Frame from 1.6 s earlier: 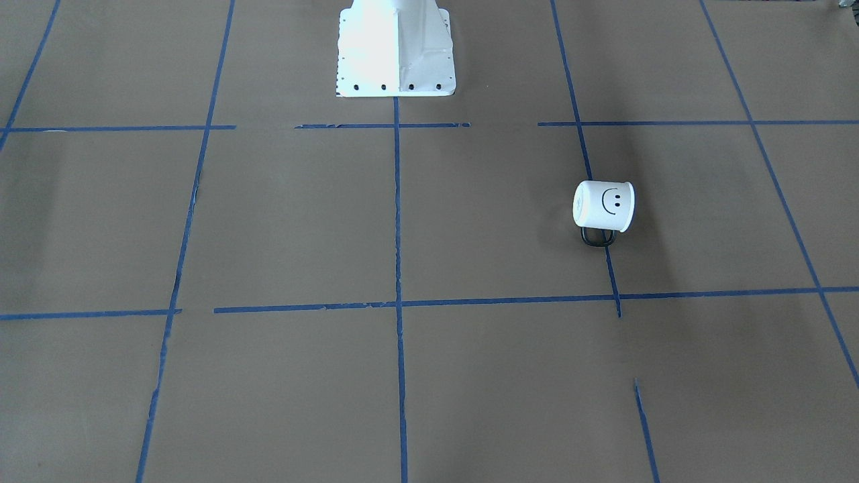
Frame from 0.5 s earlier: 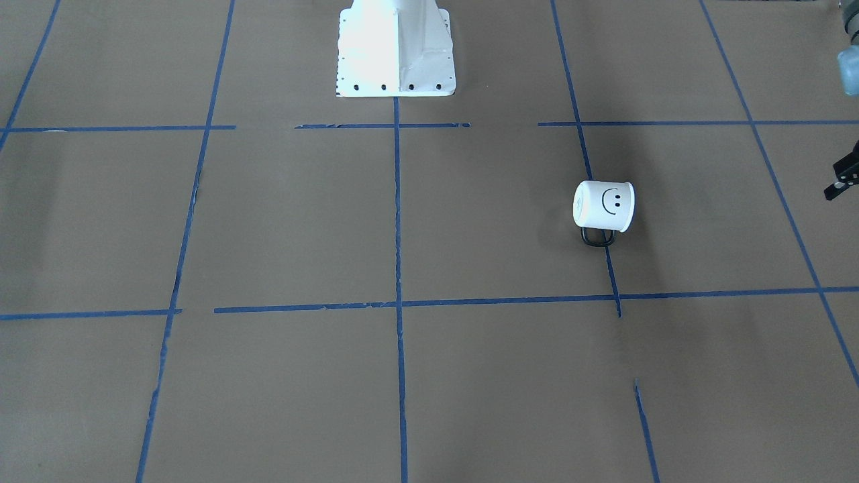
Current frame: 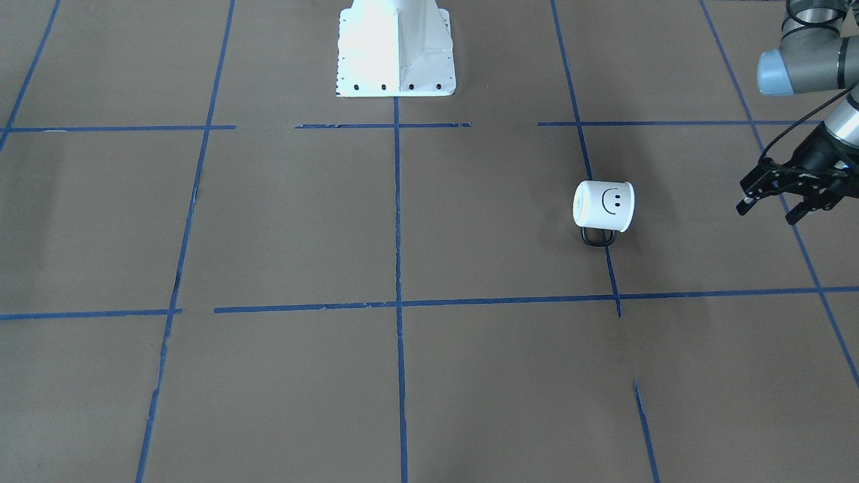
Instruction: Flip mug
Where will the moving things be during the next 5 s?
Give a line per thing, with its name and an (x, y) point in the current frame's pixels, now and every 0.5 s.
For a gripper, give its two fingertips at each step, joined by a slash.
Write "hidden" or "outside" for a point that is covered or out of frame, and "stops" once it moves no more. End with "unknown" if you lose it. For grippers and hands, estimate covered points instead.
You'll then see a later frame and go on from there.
white smiley mug with black handle: (603, 209) (603, 209) (603, 209) (602, 209) (596, 207) (590, 205) (584, 204) (565, 213) (536, 218) (479, 220) (428, 223)
robot's left gripper: (788, 221)/(741, 211) (712, 207)/(676, 195) (666, 205)/(640, 186) (632, 216)/(611, 194) (608, 202)/(596, 178) (593, 192)/(589, 175) (581, 192)/(581, 191) (560, 208)/(560, 207) (524, 214)/(523, 213) (464, 224)/(461, 225) (395, 228)/(392, 228)

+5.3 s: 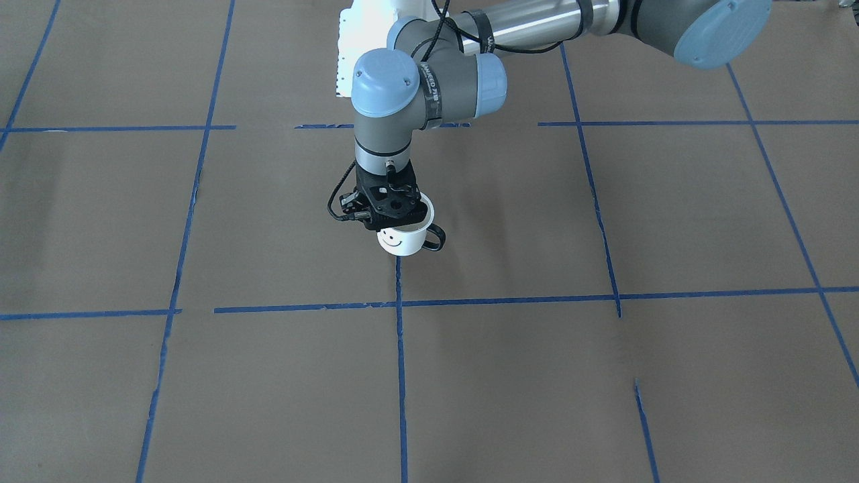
robot's left gripper: (383, 228)/(381, 228) (388, 225)/(384, 226) (428, 210)/(384, 212) (602, 204)/(544, 195) (857, 213)/(791, 203) outside outside stops

